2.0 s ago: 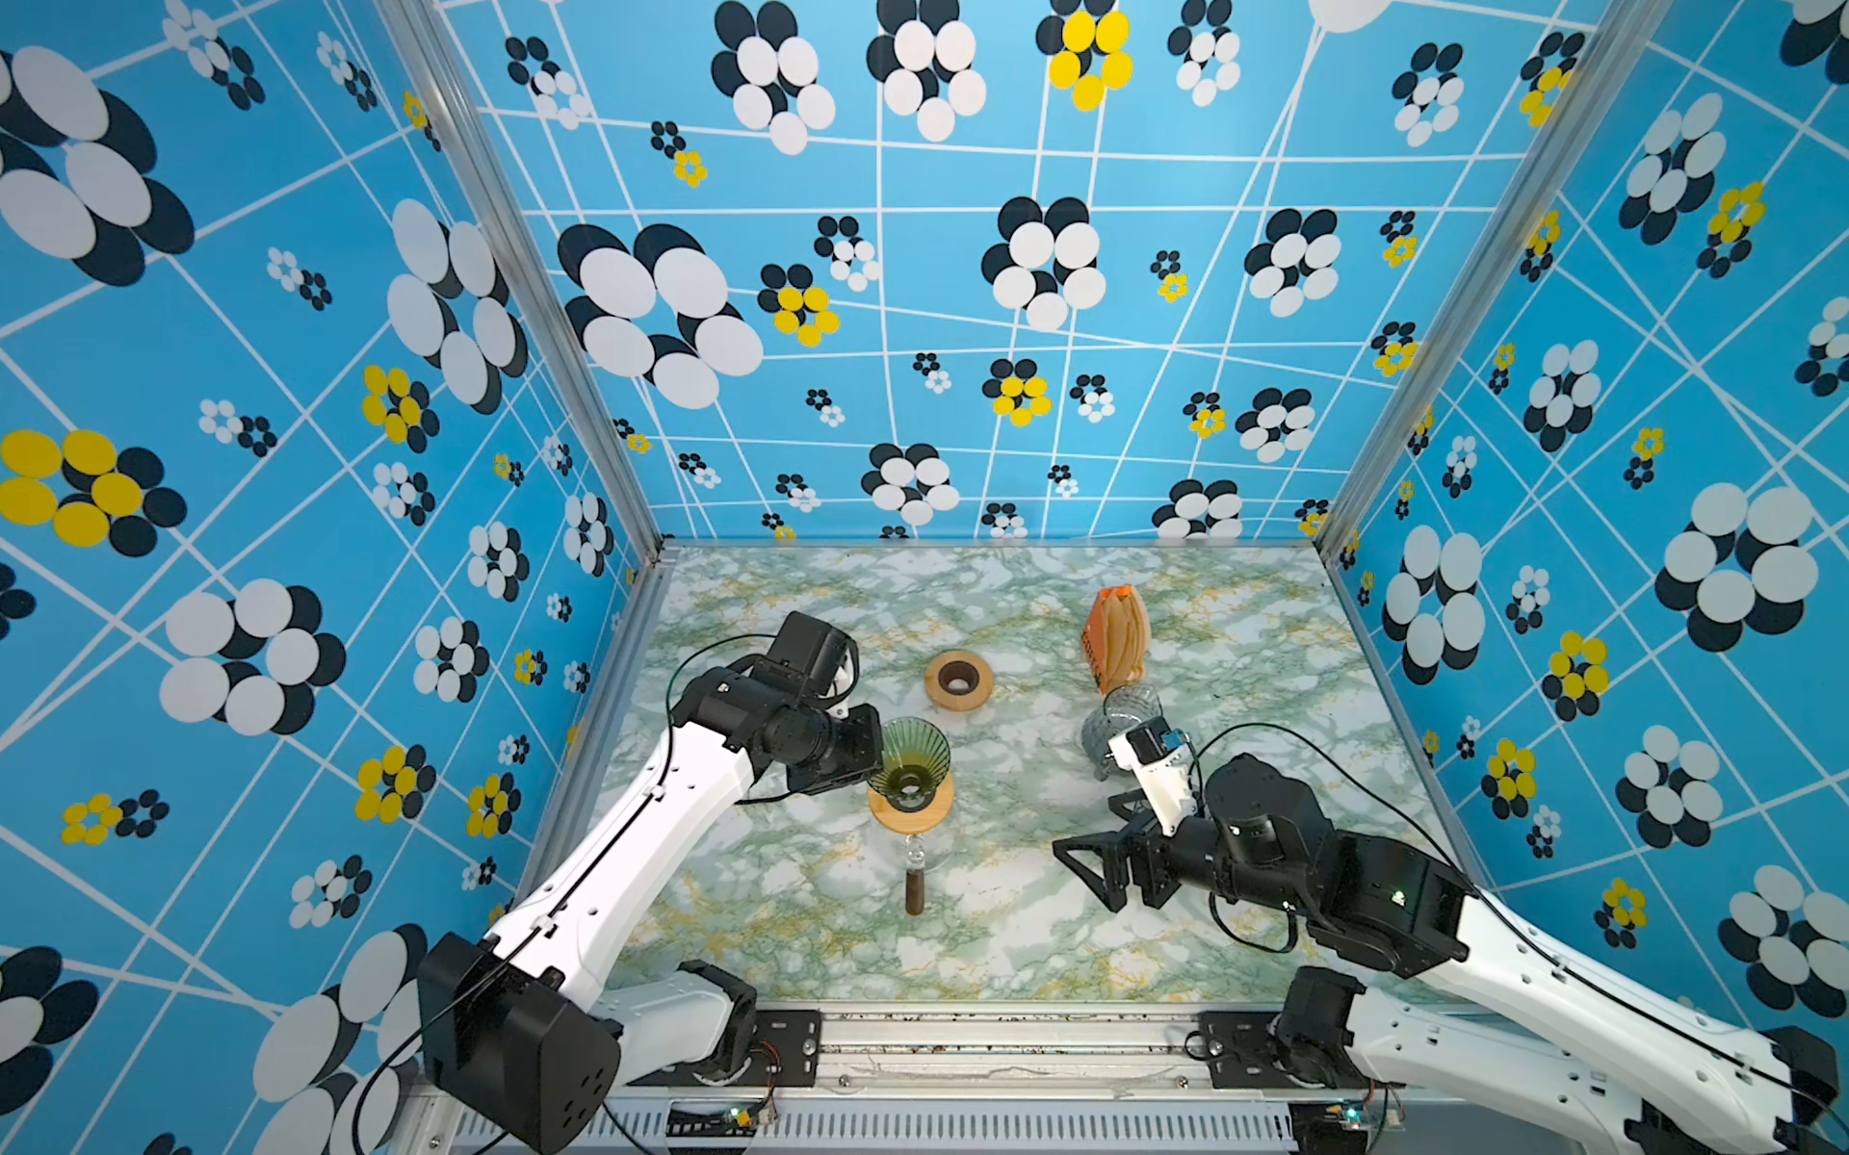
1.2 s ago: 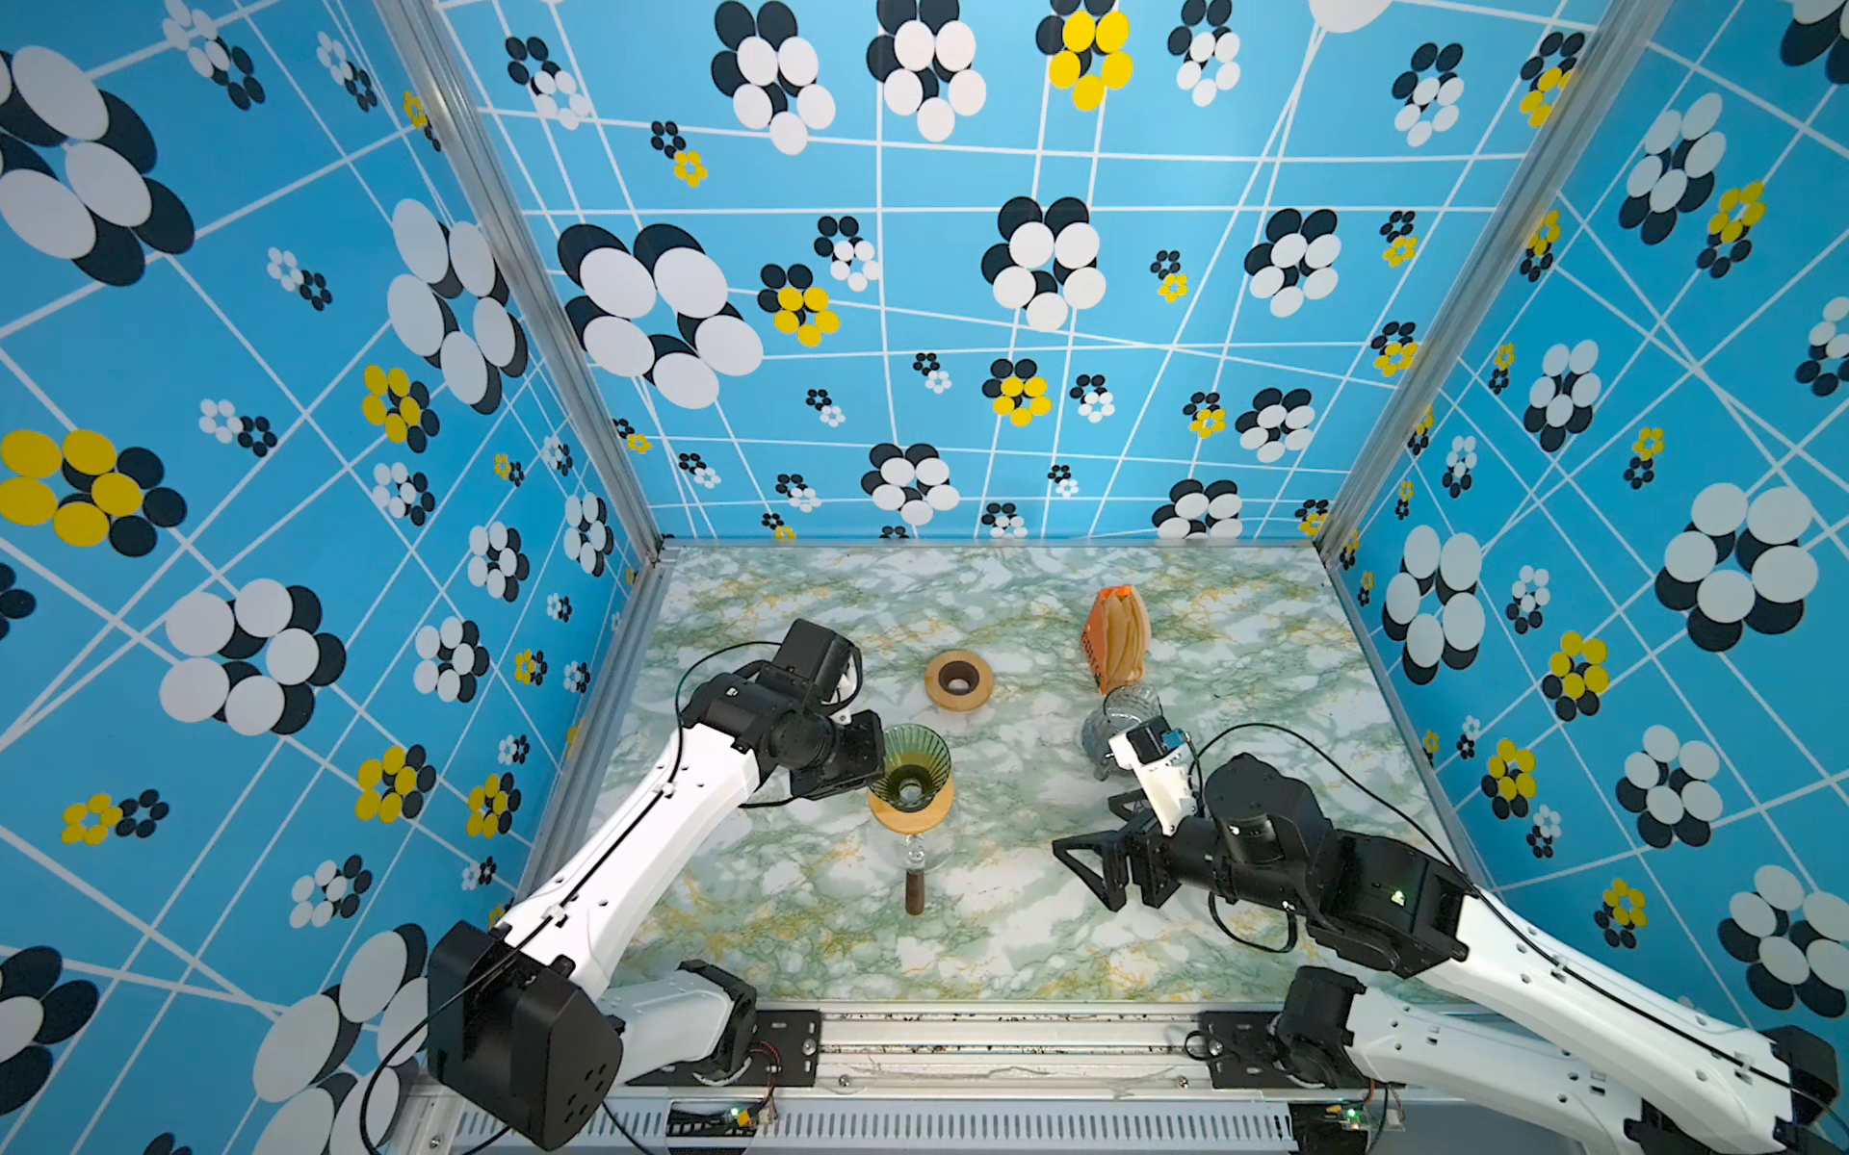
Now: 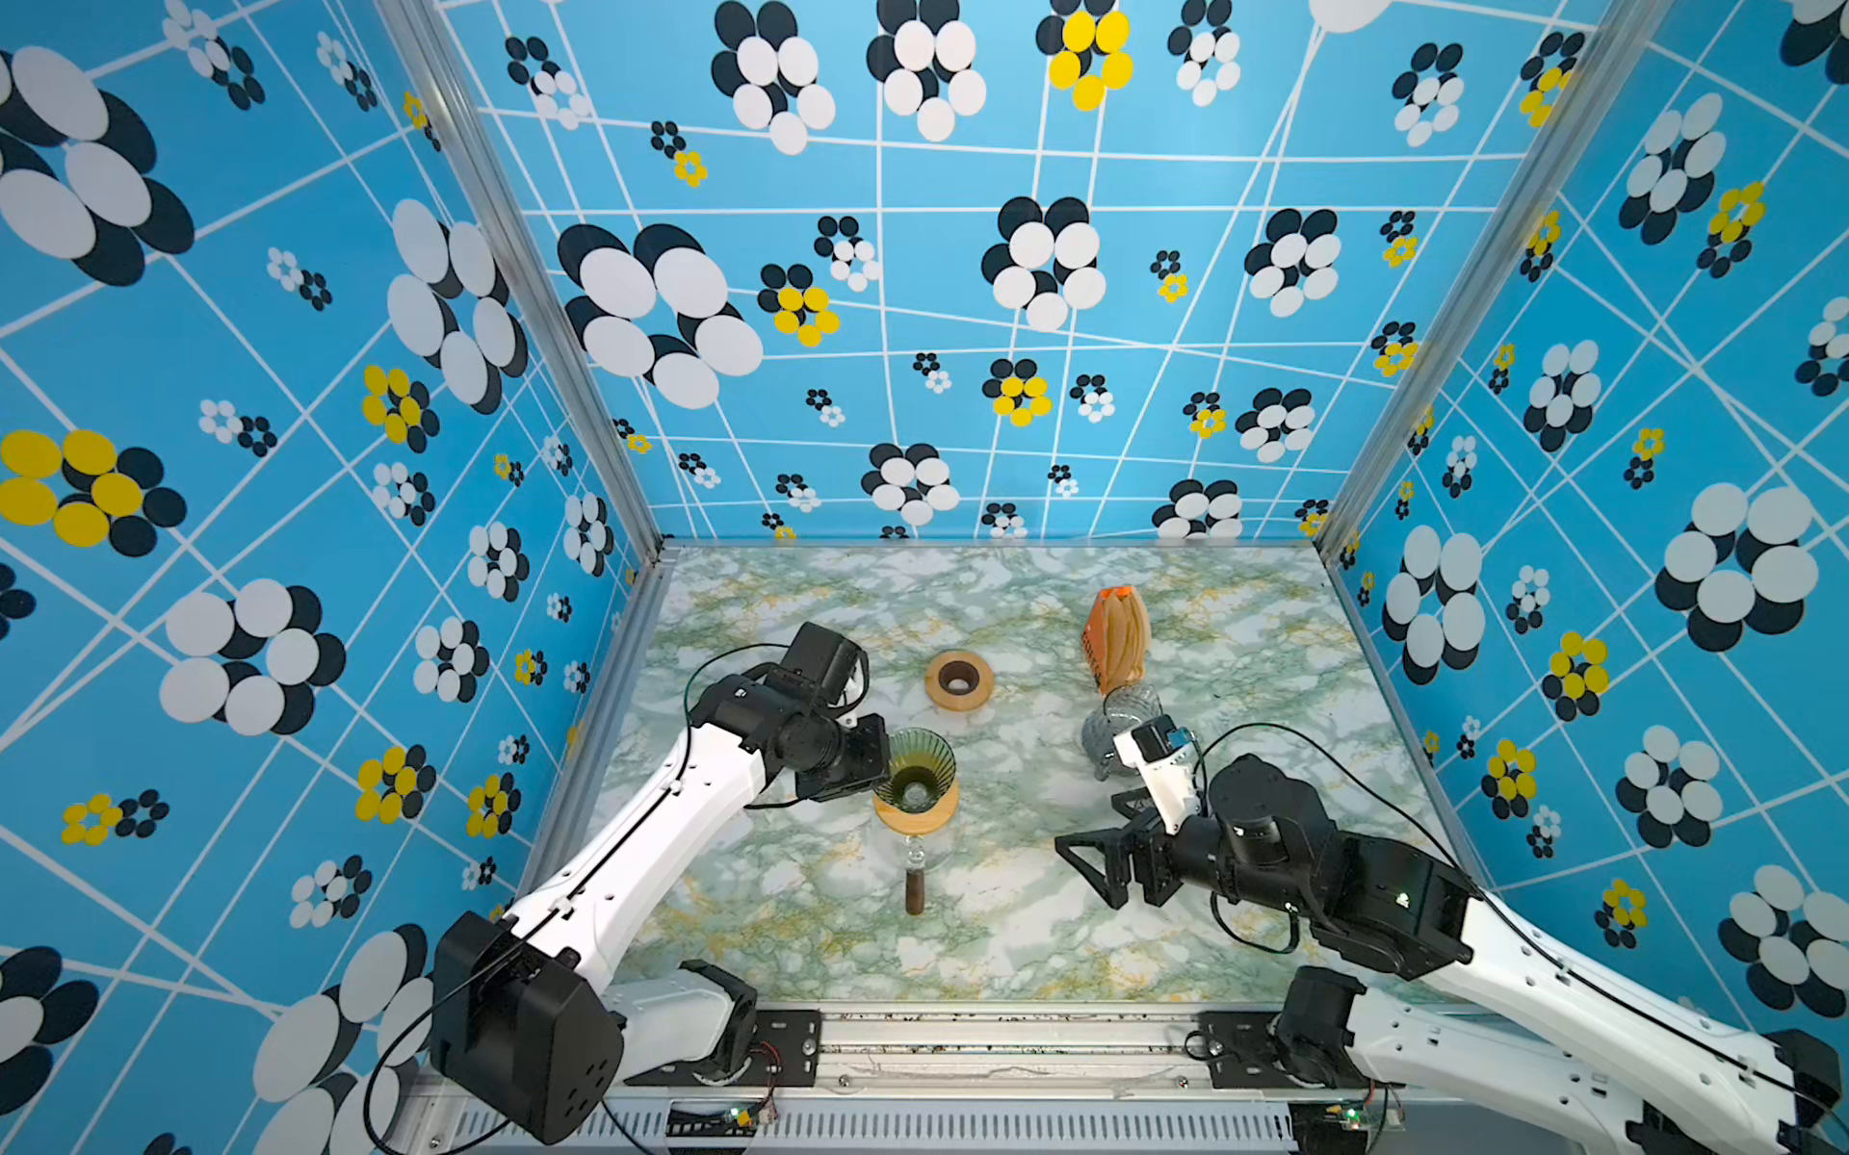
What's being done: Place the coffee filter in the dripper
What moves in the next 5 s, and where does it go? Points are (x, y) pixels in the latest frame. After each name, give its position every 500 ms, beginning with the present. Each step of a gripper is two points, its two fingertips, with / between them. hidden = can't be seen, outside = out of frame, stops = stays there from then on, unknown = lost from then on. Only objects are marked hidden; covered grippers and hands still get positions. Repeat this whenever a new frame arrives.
robot's left gripper: (881, 778)/(889, 776) (878, 780)/(885, 778) (870, 780)/(893, 774) (856, 775)/(898, 765) (856, 695)/(928, 692) (904, 638)/(965, 661) (918, 654)/(970, 692) (924, 669)/(975, 711) stops
robot's right gripper: (1059, 843)/(1113, 804) (1058, 843)/(1113, 804) (1055, 844)/(1110, 805) (1061, 828)/(1118, 793) (1086, 767)/(1151, 751) (1125, 677)/(1161, 675) (1124, 610)/(1140, 613) (1111, 587)/(1122, 590) (1107, 594)/(1114, 596) stops

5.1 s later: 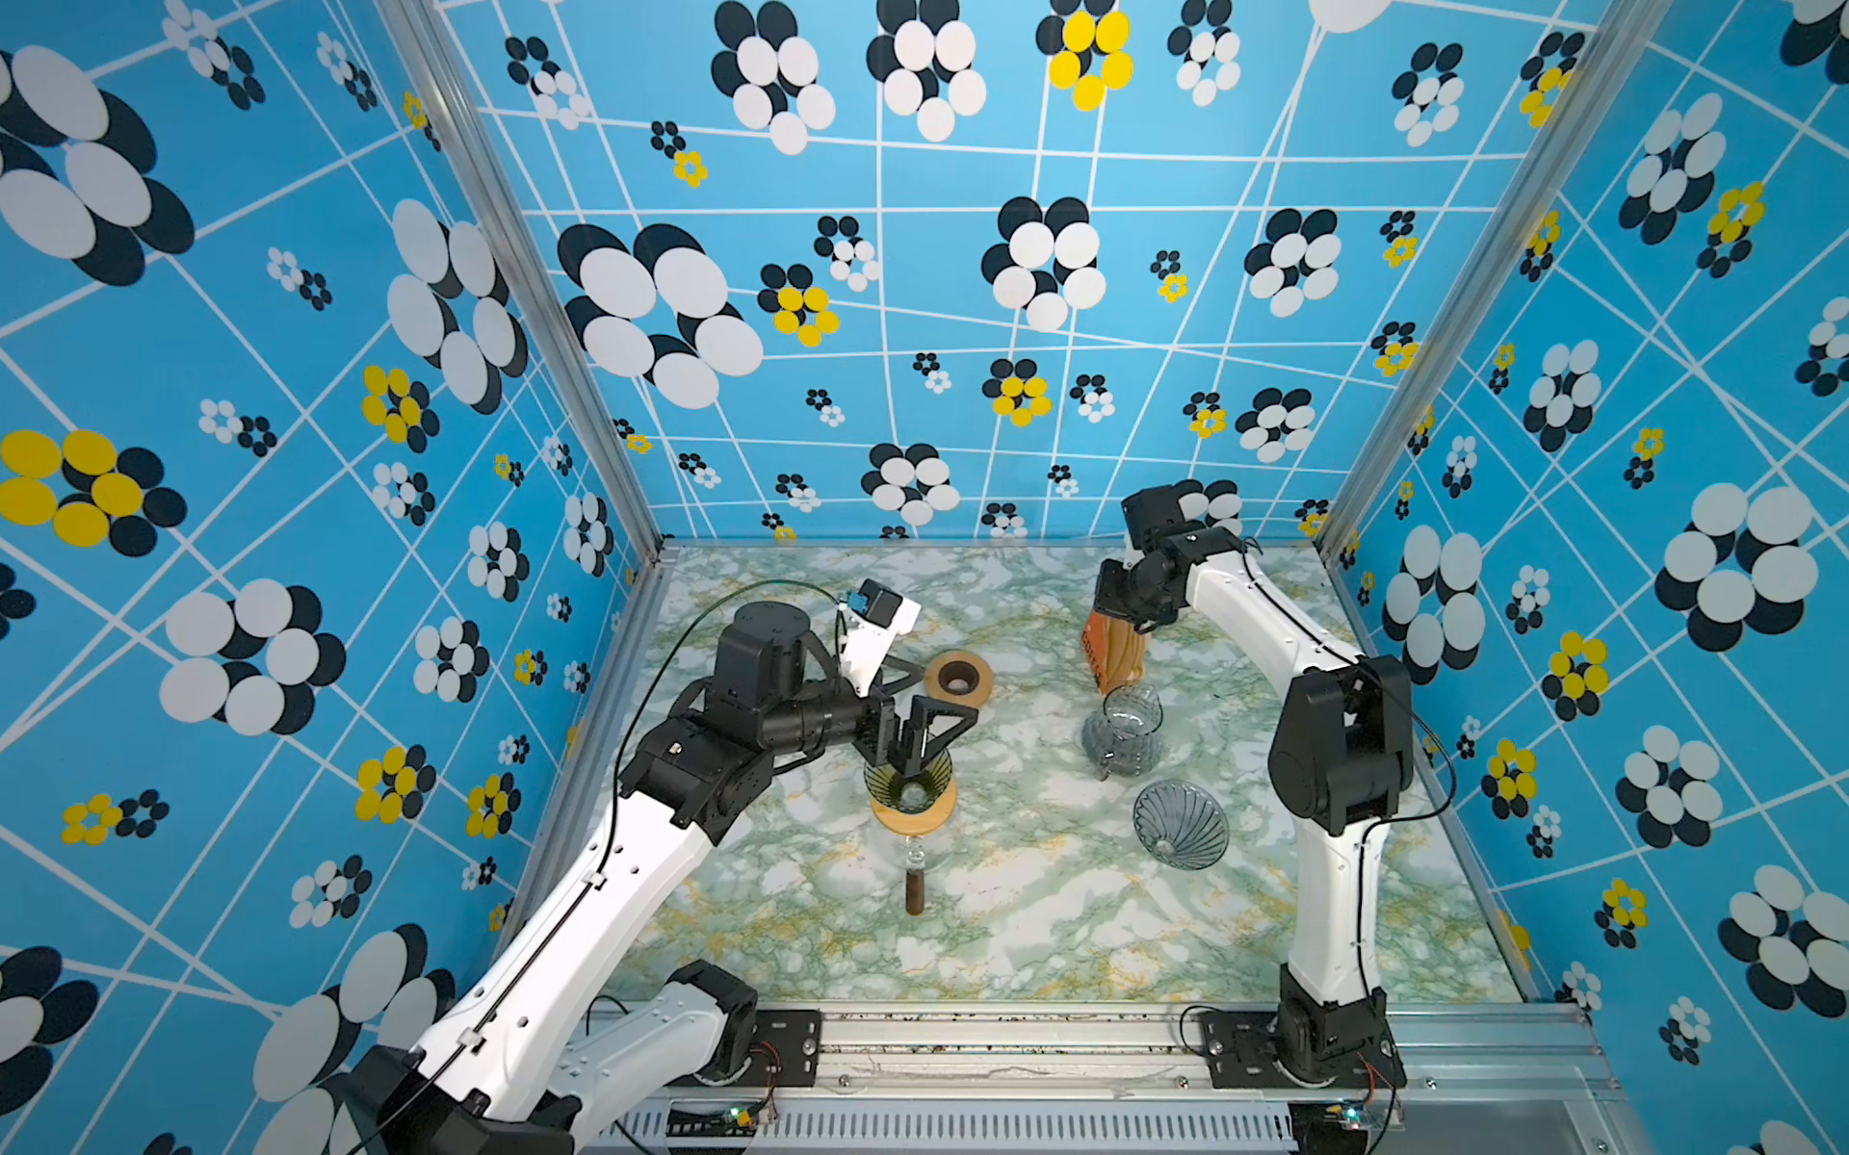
brown paper coffee filter: (1124, 641) (1124, 641) (1124, 639) (1130, 629) (1144, 612) (1083, 647) (979, 713) (942, 748) (916, 761) stops
robot's left gripper: (925, 673)/(975, 716) (924, 675)/(975, 717) (924, 675)/(975, 717) (924, 675)/(975, 717) (921, 675)/(973, 716) (865, 723)/(926, 764) (821, 782)/(885, 820) (823, 787)/(887, 824) (825, 789)/(888, 825) (819, 787)/(886, 812) (812, 784)/(871, 784)
robot's right gripper: (1107, 605)/(1112, 607) (1105, 610)/(1111, 611) (1105, 610)/(1107, 610) (1122, 586)/(1123, 586) (1137, 563)/(1139, 563) (1063, 630)/(1064, 629) (966, 703)/(968, 701) (926, 738)/(928, 737) (909, 759)/(931, 732) (902, 744)/(919, 727) (915, 743)/(925, 736)

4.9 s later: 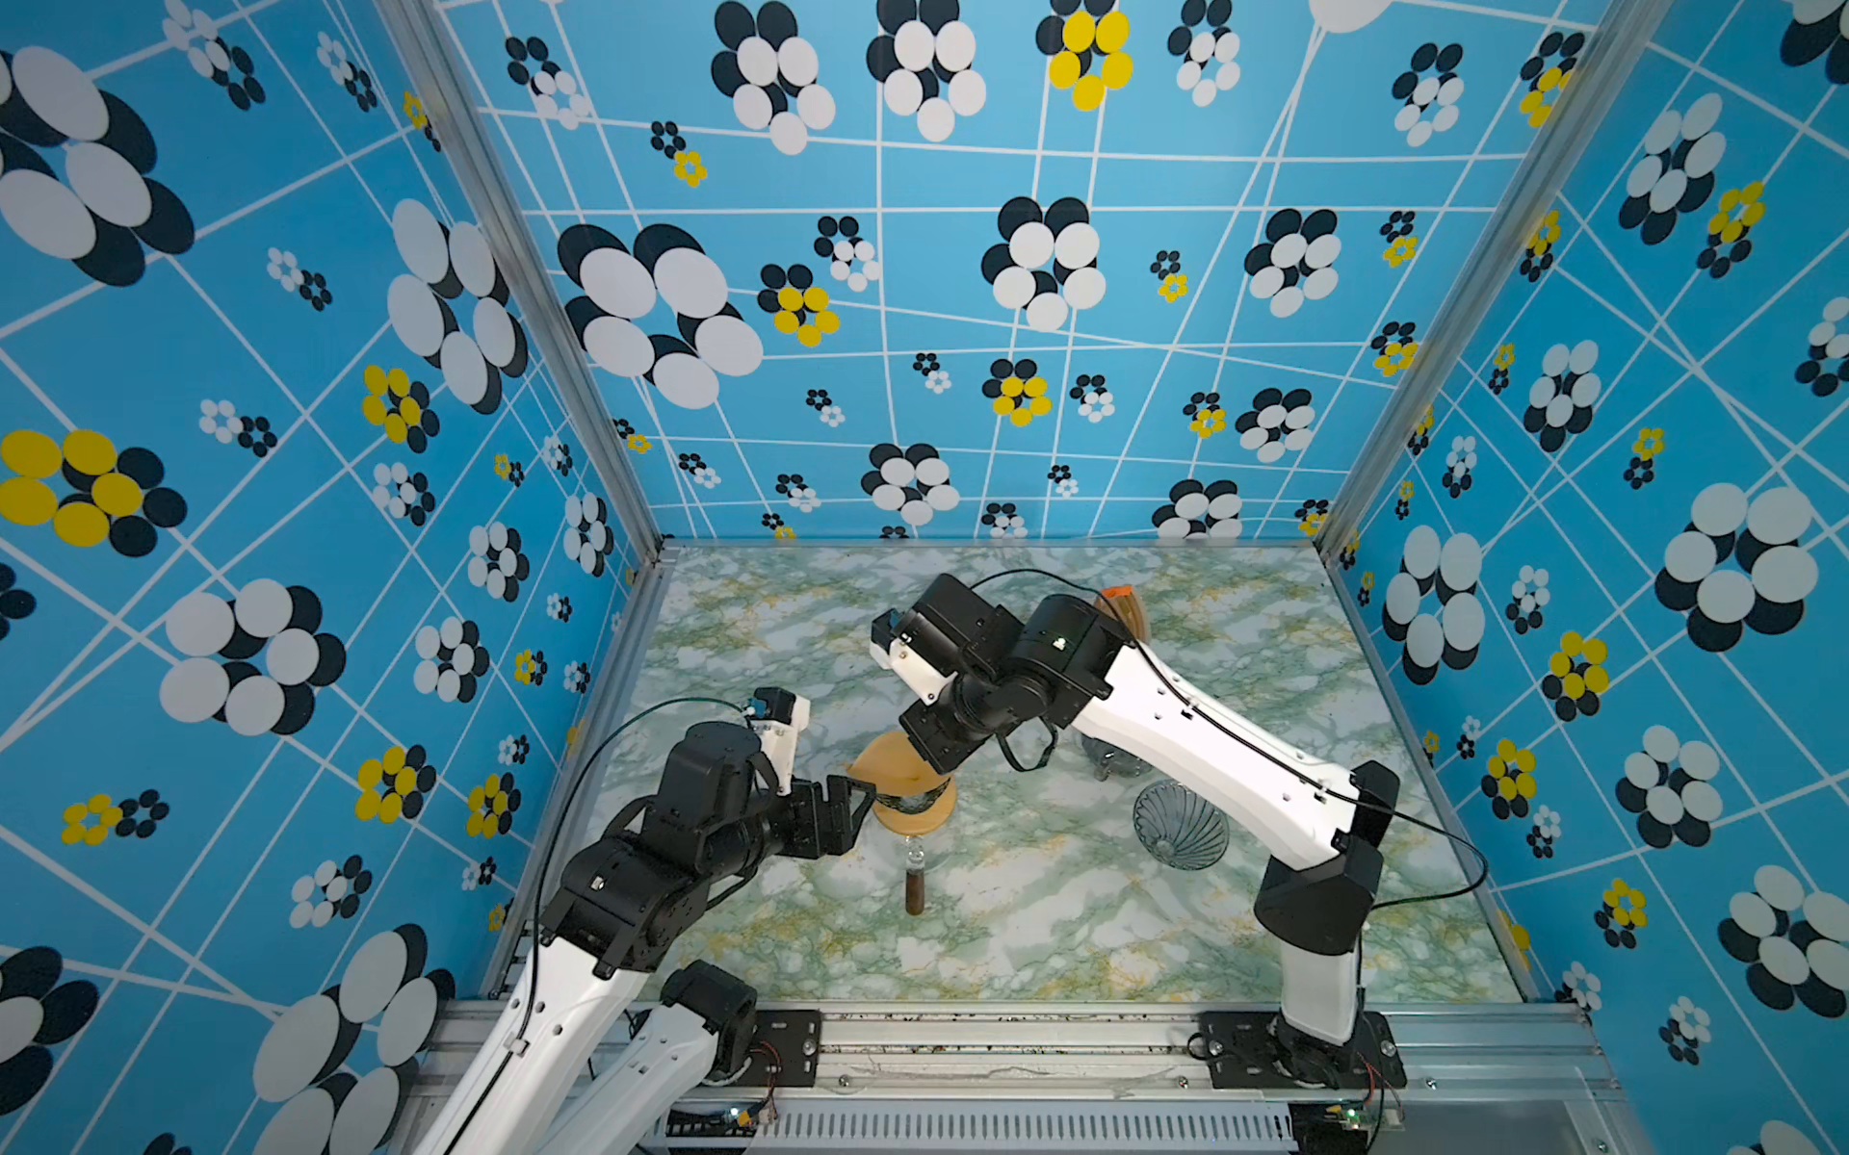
robot's left gripper: (813, 788)/(874, 791) (824, 777)/(875, 773) (846, 767)/(881, 763) (849, 766)/(885, 761) stops
robot's right gripper: (916, 744)/(927, 736) (904, 748)/(913, 742) (901, 763)/(911, 756) (900, 771)/(915, 761) (898, 779)/(913, 769) (900, 787)/(913, 778) (898, 784)/(910, 776) (910, 748)/(926, 739) (952, 751)/(975, 743) (937, 748)/(961, 742) (939, 757)/(959, 752)

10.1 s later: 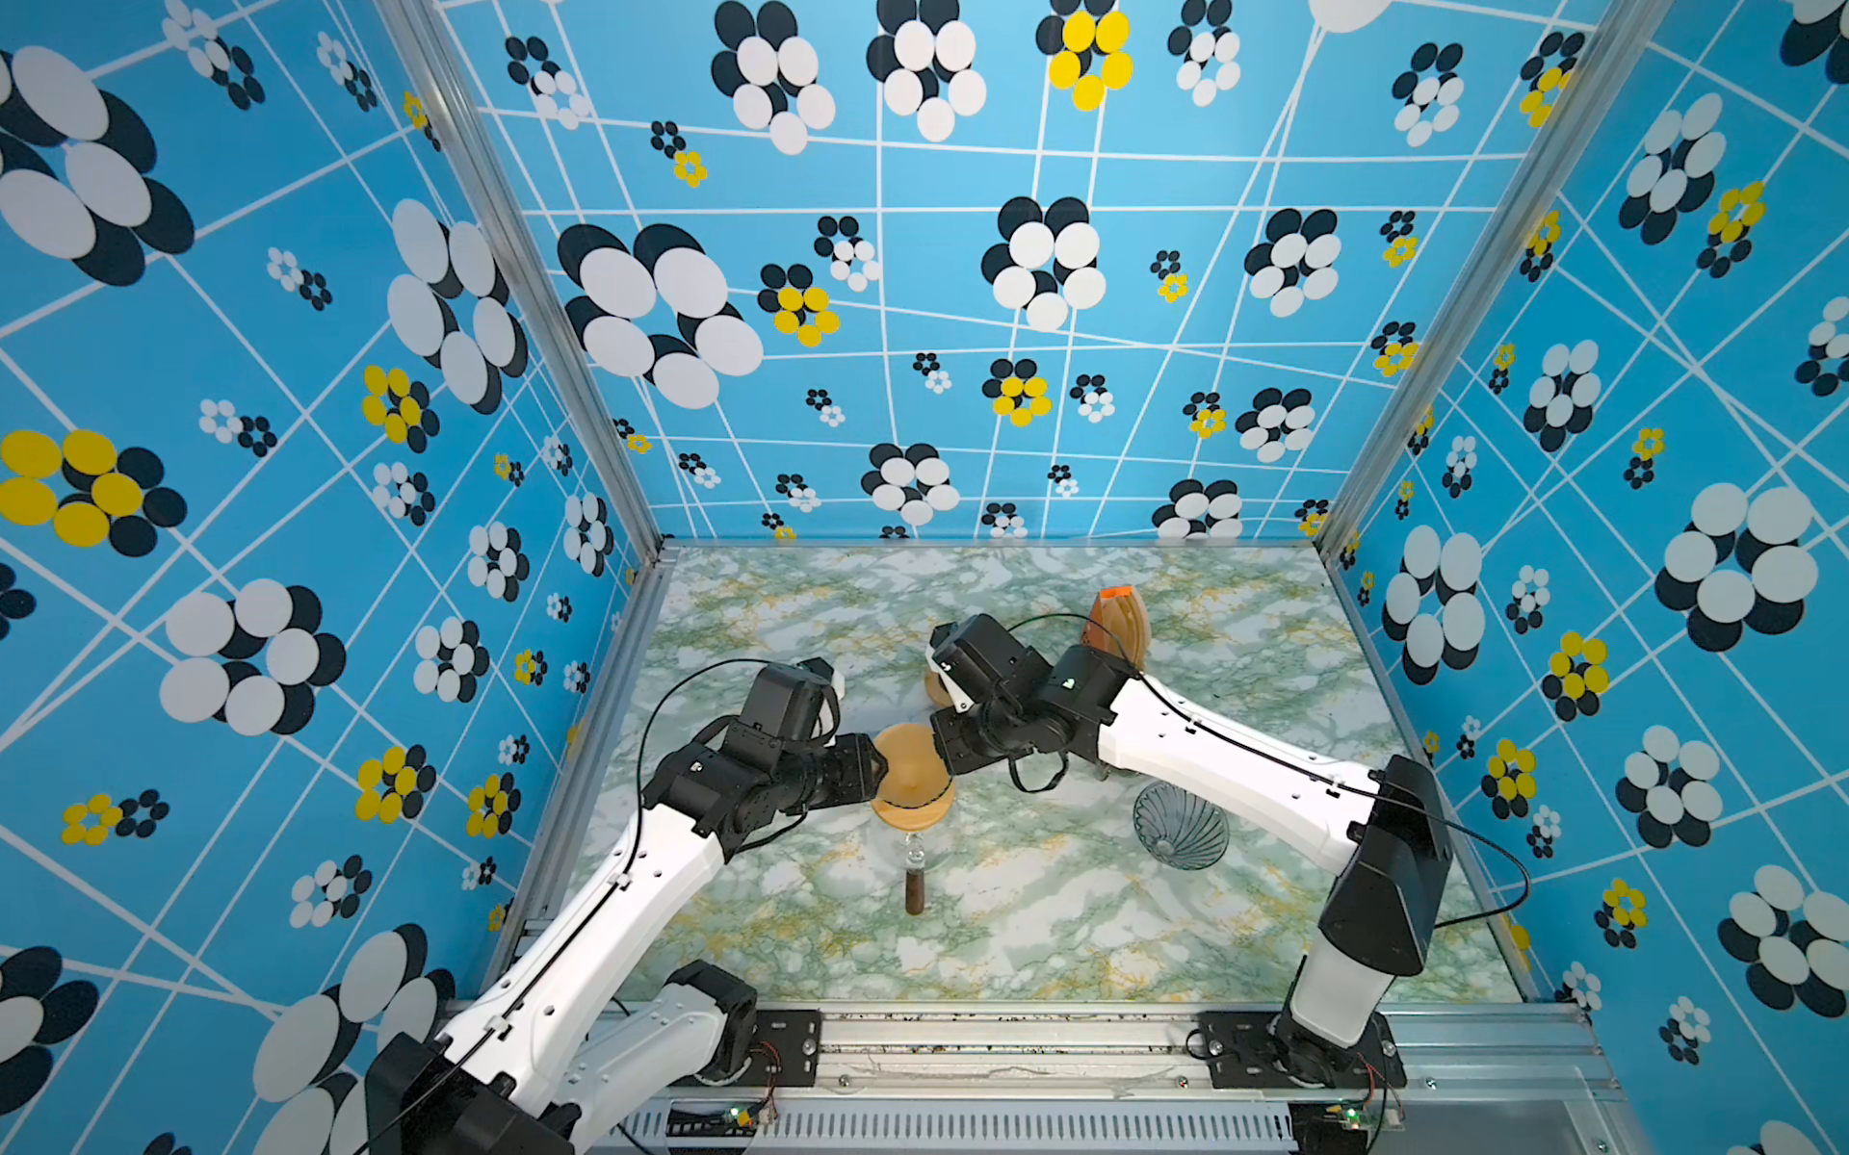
robot's left gripper: (853, 772)/(886, 767) (852, 773)/(890, 767) (846, 734)/(916, 730) (920, 644)/(979, 660) (954, 611)/(1005, 635) (901, 614)/(961, 619) stops
robot's right gripper: (937, 746)/(953, 741) (934, 747)/(955, 740) (954, 723)/(988, 712) (1080, 708)/(1123, 703) (1075, 756)/(1117, 754) (993, 673)/(1029, 684) (974, 660)/(1008, 678) (975, 664)/(1000, 678) (975, 673)/(997, 685) (973, 669)/(989, 679) (973, 661)/(984, 668)

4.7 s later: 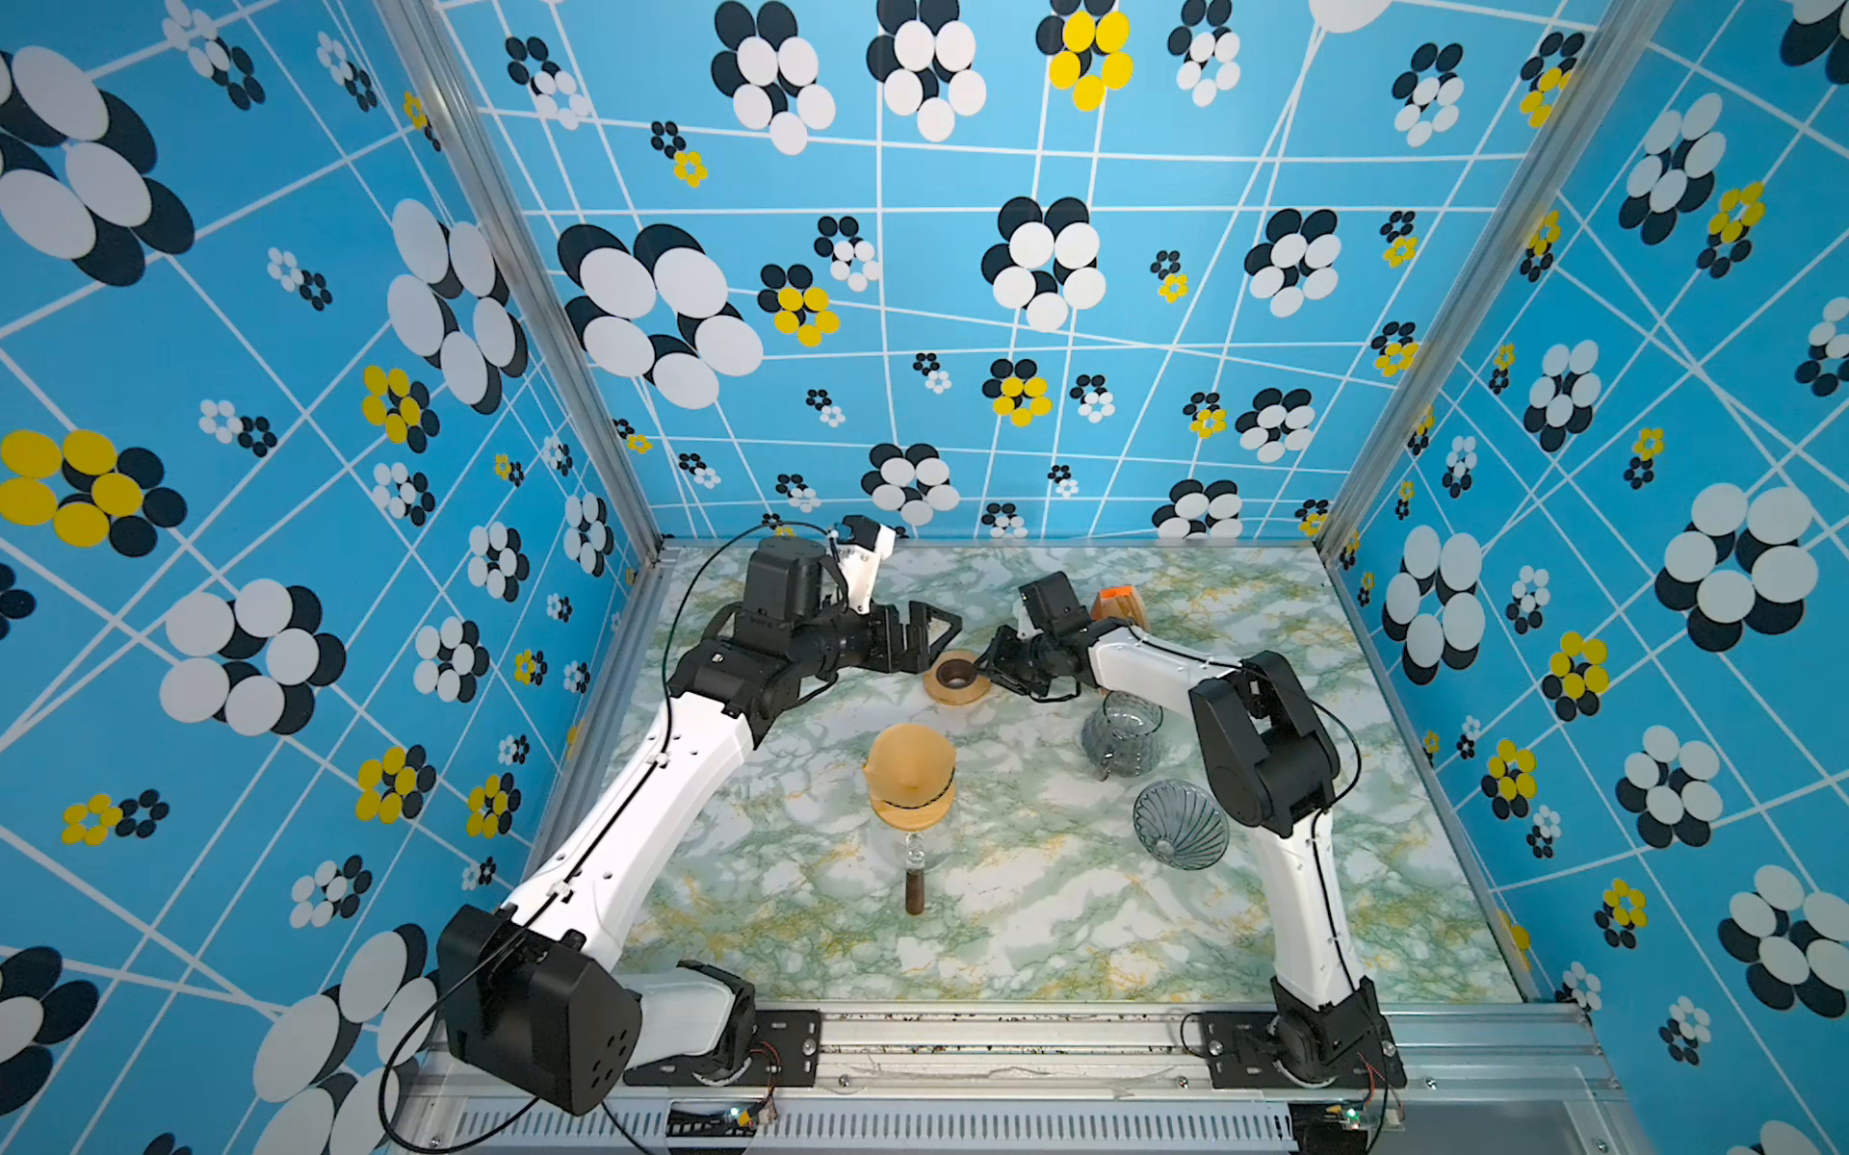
wooden ring with dark centre: (956, 676) (951, 673) (961, 671) (971, 676) (981, 686) (992, 697) (996, 702) (994, 703) (994, 704) (1019, 702) (1054, 693)
robot's left gripper: (900, 616)/(959, 623) (900, 616)/(959, 623) (900, 616)/(959, 623) (899, 616)/(959, 623) (899, 616)/(959, 623) (896, 613)/(956, 621) (896, 613)/(956, 621) (896, 614)/(956, 621) (896, 614)/(956, 621) (904, 615)/(963, 629) (953, 638)/(1008, 671)
robot's right gripper: (973, 667)/(987, 675) (973, 656)/(981, 661) (976, 648)/(982, 652) (995, 656)/(1001, 657) (1000, 670)/(1007, 669) (991, 674)/(1000, 672) (989, 684)/(1001, 681) (984, 693)/(999, 688) (984, 693)/(993, 690) (1004, 686)/(1013, 684) (1082, 686)/(1090, 686)

